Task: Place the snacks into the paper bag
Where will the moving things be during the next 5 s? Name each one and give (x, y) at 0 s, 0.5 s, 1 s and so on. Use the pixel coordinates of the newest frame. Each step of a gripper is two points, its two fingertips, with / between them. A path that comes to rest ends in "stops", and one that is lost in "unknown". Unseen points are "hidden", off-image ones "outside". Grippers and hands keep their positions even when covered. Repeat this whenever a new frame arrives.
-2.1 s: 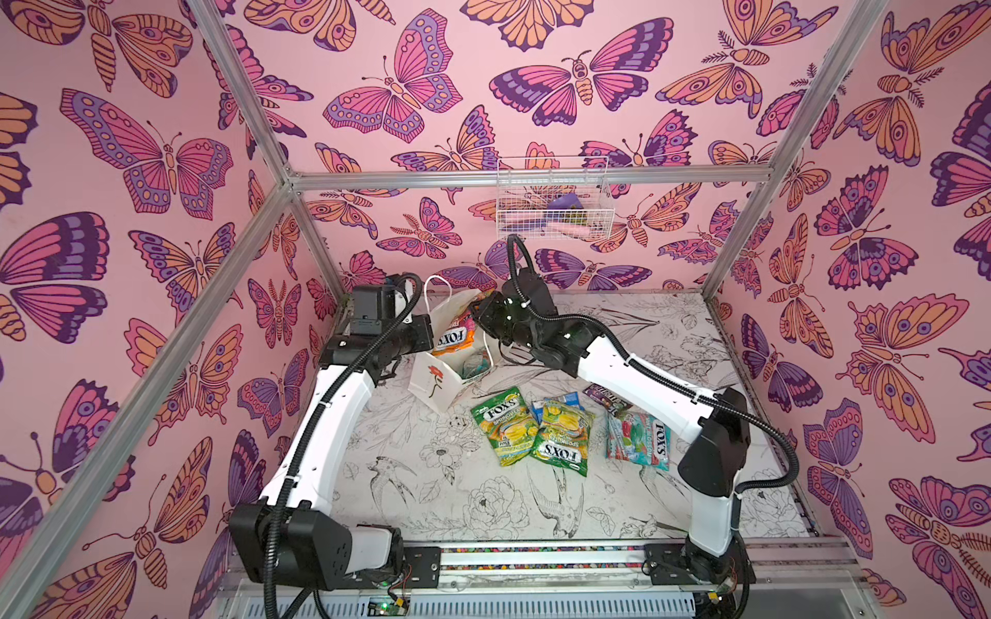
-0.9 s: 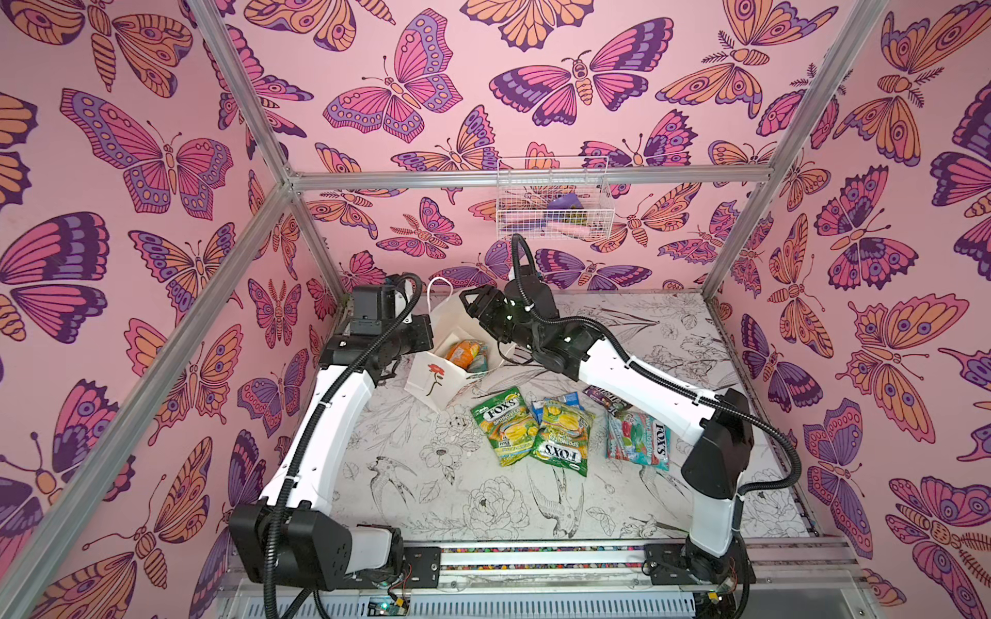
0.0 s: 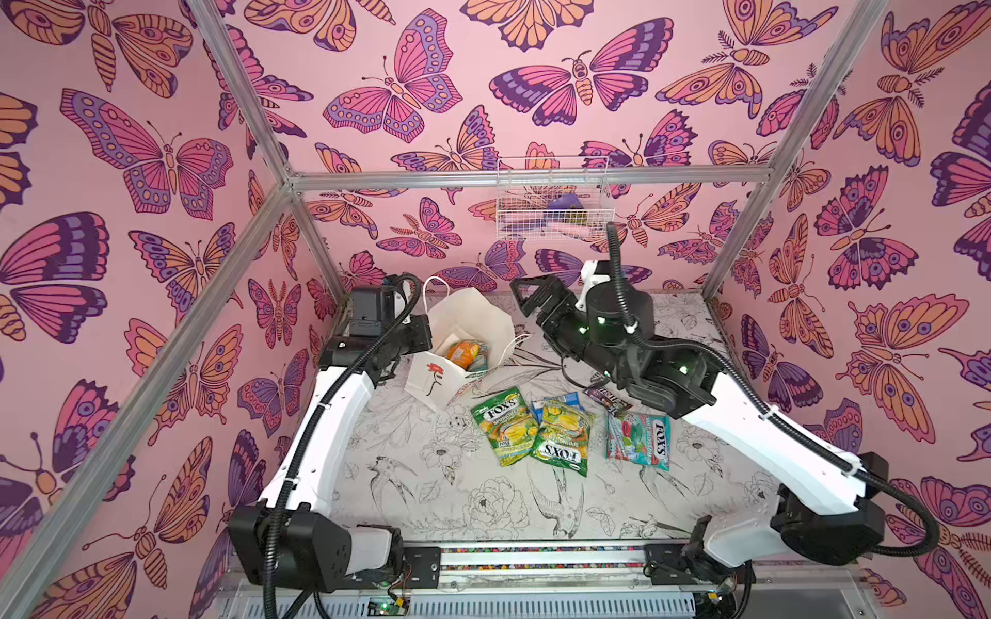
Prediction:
right gripper: (511, 283)/(525, 314) (523, 279)/(539, 317) (536, 291)/(550, 330) (554, 315)/(564, 352) (573, 332)/(580, 363) (593, 350)/(597, 374) (609, 366)/(611, 385) (613, 379)/(615, 396) (612, 381)/(615, 398) (609, 384)/(615, 402) (608, 387)/(616, 407)

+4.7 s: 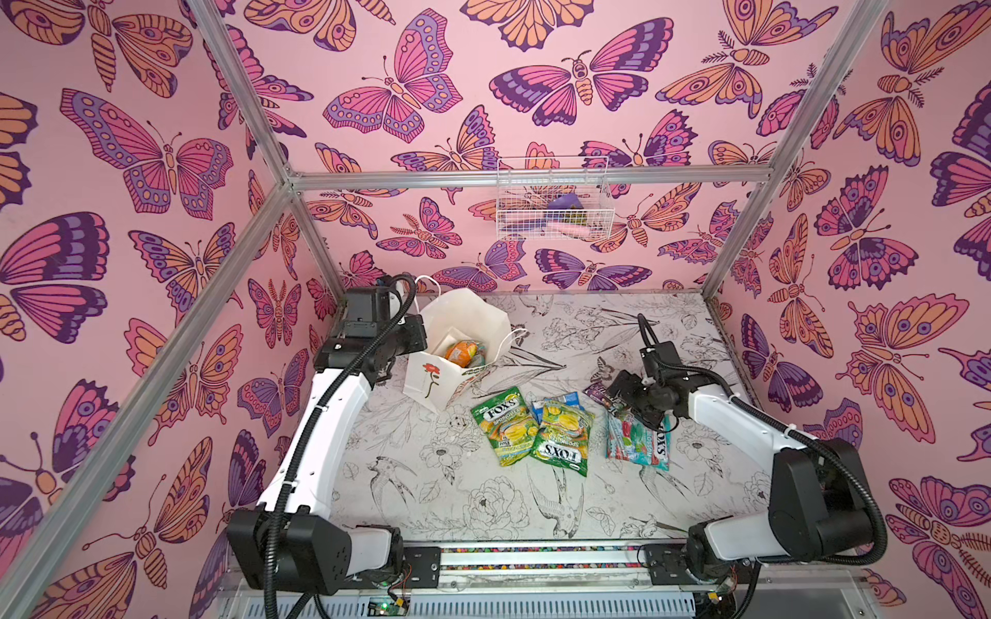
dark purple M&M's packet: (607, 399) (607, 399) (606, 399) (605, 398) (605, 396) (609, 393) (614, 390) (616, 387) (610, 378) (602, 366) (594, 353)
right gripper: (609, 385)/(615, 404) (607, 388)/(616, 409) (609, 392)/(616, 408) (612, 396)/(616, 407) (614, 397)/(617, 405) (615, 393)/(619, 399) (616, 388)/(619, 394) (616, 384)/(619, 389) (611, 377)/(614, 381) (605, 366)/(608, 370) (598, 353)/(600, 359)

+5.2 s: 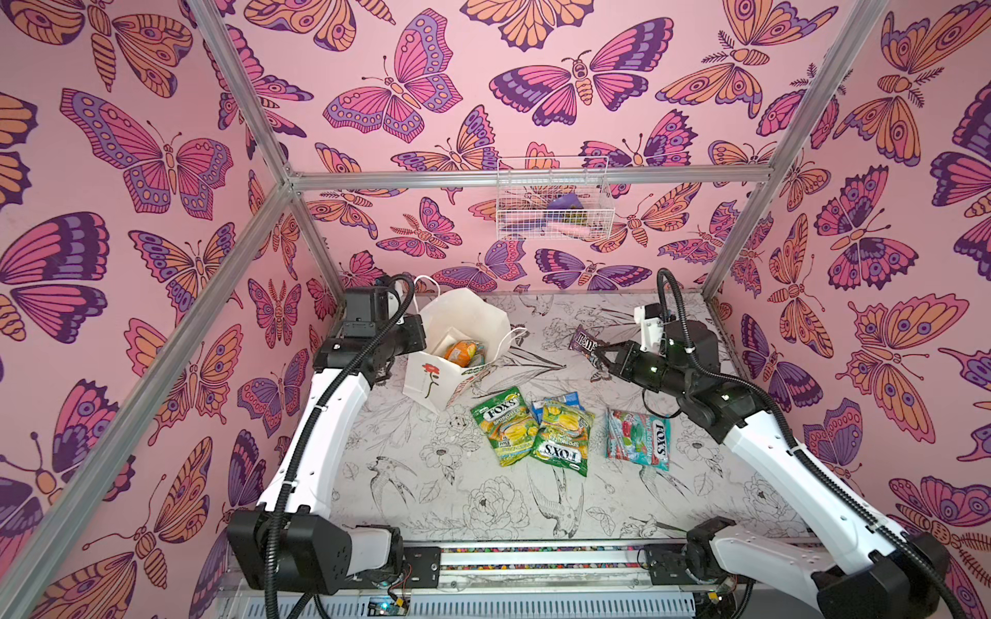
dark purple M&M's packet: (590, 348) (578, 337) (564, 328) (547, 322) (519, 320) (500, 324) (487, 333) (473, 342) (468, 340) hidden hidden
right gripper: (595, 348)/(596, 354) (583, 340)/(586, 347) (572, 333)/(575, 339) (556, 328)/(559, 334) (529, 326)/(531, 332) (510, 330)/(511, 336) (495, 337)/(496, 344) (480, 345)/(481, 351) stops

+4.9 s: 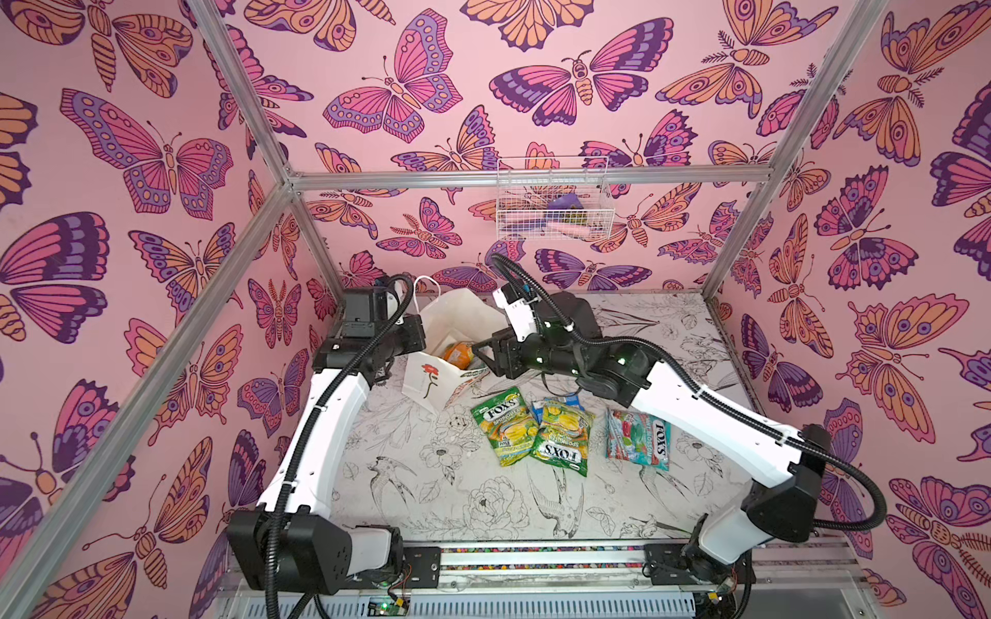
right gripper: (471, 345)/(475, 357) (480, 339)/(483, 349) (489, 332)/(491, 341) (488, 333)/(489, 339) (488, 322)/(488, 327) (483, 320)/(485, 327) (486, 323)/(488, 330) (482, 306)/(483, 313) (480, 292)/(482, 299) (480, 303)/(482, 310) (465, 300)/(467, 306)

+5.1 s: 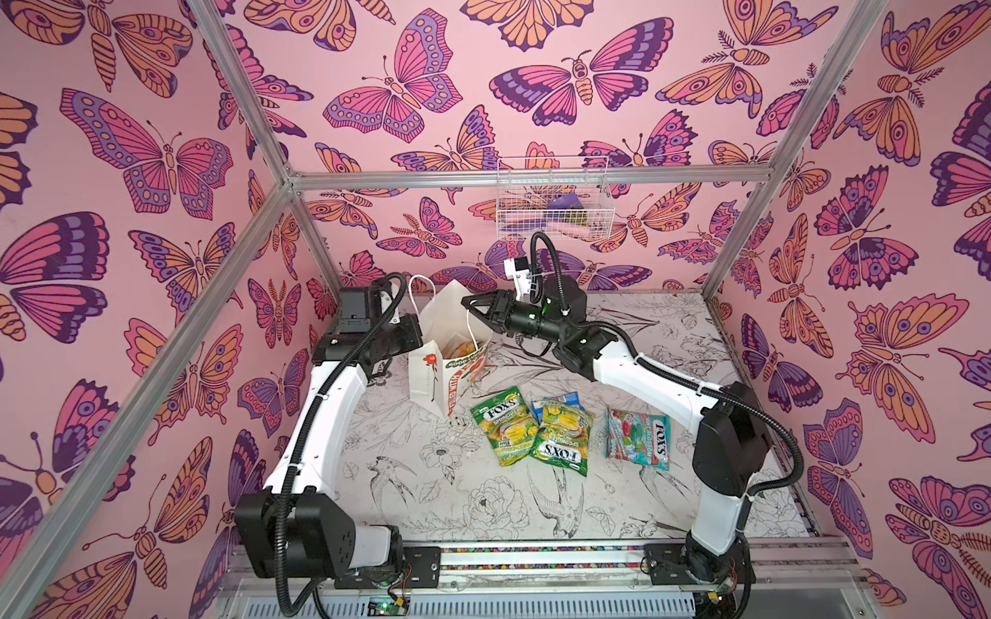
teal Fox's candy packet: (638, 439) (638, 439) (638, 439) (638, 439) (638, 439) (638, 439) (638, 439) (638, 439) (637, 439) (625, 432) (621, 427)
right gripper: (461, 299)/(463, 305) (465, 300)/(466, 305) (475, 303)/(477, 309) (497, 315)/(504, 329) (527, 334)/(540, 359) (576, 362)/(588, 391) (626, 399)/(633, 421) (650, 417)/(654, 437) (642, 425)/(651, 447) (632, 426)/(648, 450) (633, 427)/(645, 445)

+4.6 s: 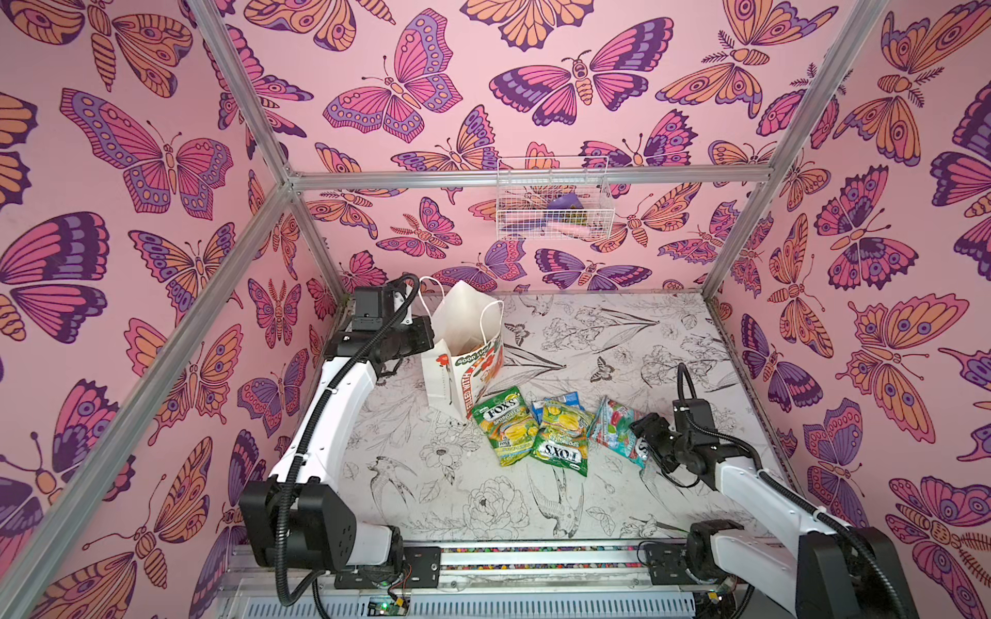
teal Fox's candy packet: (622, 430) (621, 427) (620, 423) (618, 421) (619, 409) (617, 400) (613, 376) (605, 337) (583, 314) (561, 291) (550, 282)
right gripper: (630, 426)/(647, 450) (634, 427)/(644, 444) (637, 428)/(642, 438) (635, 427)/(638, 432) (631, 409)/(634, 414) (626, 398)/(629, 403) (622, 373)/(624, 380) (616, 336)/(618, 342) (593, 311)/(595, 317) (570, 286)/(571, 292) (556, 274)/(557, 280)

